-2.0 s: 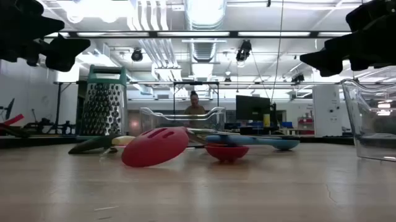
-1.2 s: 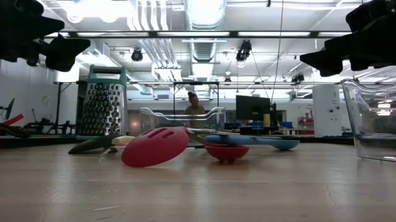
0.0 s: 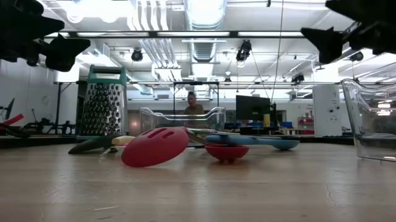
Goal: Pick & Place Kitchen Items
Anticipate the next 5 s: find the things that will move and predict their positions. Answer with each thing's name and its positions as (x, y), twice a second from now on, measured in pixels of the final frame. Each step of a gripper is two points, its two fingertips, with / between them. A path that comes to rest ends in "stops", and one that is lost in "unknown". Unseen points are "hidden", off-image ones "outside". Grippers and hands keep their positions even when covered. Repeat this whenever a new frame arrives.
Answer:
red-handled wooden spatula: (240, 134) (240, 134) (240, 134) (240, 134) (240, 134) (240, 134) (240, 134) (240, 134) (243, 135) (249, 132) (255, 125)
robot's right gripper: (321, 6)/(298, 31) outside/(297, 8) outside/(265, 25) (228, 50)/(241, 67) (210, 93)/(224, 98) (222, 122)/(232, 123) (216, 130)/(227, 131) (221, 144)/(229, 143) (224, 143)/(226, 143) (223, 137)/(225, 137) (225, 126)/(227, 126)

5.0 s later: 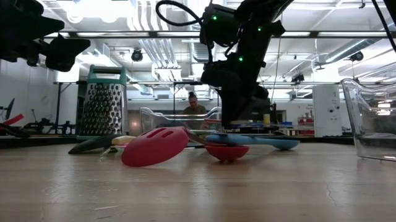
red-handled wooden spatula: (255, 125) (276, 97) (299, 57) (330, 40) (362, 30) (373, 35) (383, 56) hidden hidden hidden (393, 154)
robot's right gripper: (225, 126)/(227, 126) (238, 103)/(240, 104) (247, 60)/(249, 62) (278, 51)/(280, 53) (324, 39)/(327, 42) (337, 39)/(338, 42) outside outside outside outside (368, 60)/(374, 59)

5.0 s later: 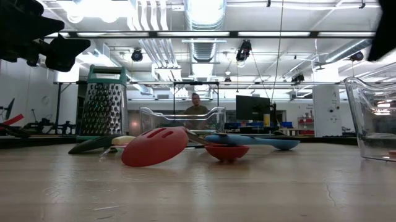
cream-handled utensil: (230, 134) (230, 134) (230, 134) (230, 134) (230, 134) (230, 134) (230, 134) (230, 134) (236, 125) (246, 106) (264, 77)
robot's right gripper: (368, 60)/(374, 59) (287, 61)/(293, 60) (247, 82)/(253, 82) (222, 91)/(229, 95) (218, 111)/(224, 113) (218, 135)/(225, 136) (219, 139)/(225, 139) (222, 139)/(223, 139) (223, 129)/(225, 129) (227, 110)/(228, 110) (235, 86)/(237, 87)

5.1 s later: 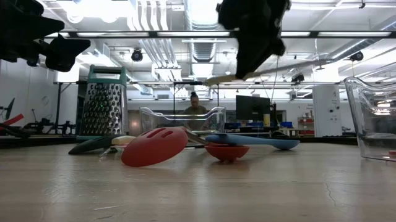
cream-handled utensil: (267, 72) (325, 36) (367, 38) (385, 74) (387, 109) (388, 126) (390, 143) (390, 149) stops
robot's right gripper: (239, 79)/(241, 80) (295, 42)/(297, 43) (384, 39)/(385, 41) outside outside outside outside outside (315, 41)/(320, 46) (223, 50)/(230, 57) (207, 104)/(220, 108)

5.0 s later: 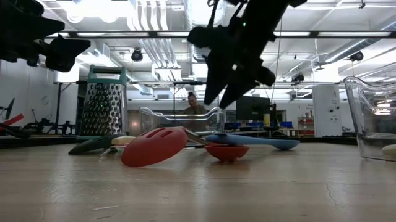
green-handled spatula: (226, 134) (226, 135) (226, 135) (227, 133) (228, 133) (228, 134) (230, 134) (232, 134) stops
robot's right gripper: (207, 104)/(220, 108) (198, 132)/(210, 132) (201, 133)/(207, 134) (203, 133)/(205, 133) (204, 129)/(204, 129) (201, 128)/(207, 129) (204, 130)/(215, 131) (210, 133)/(218, 133) (213, 134)/(217, 134) stops

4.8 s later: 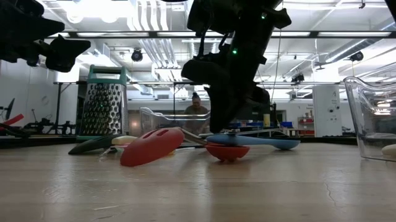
green-handled spatula: (235, 133) (235, 133) (236, 134) (236, 134) (247, 112) (268, 49) (272, 7) (306, 5) (349, 10) (367, 21) (381, 55)
robot's right gripper: (217, 138)/(218, 138) (207, 131)/(214, 132) (212, 139)/(224, 139) (216, 138)/(218, 138) (213, 126)/(216, 127) (227, 54)/(228, 60) outside/(254, 4) outside (363, 1)/(360, 11) (366, 19)/(367, 23) outside

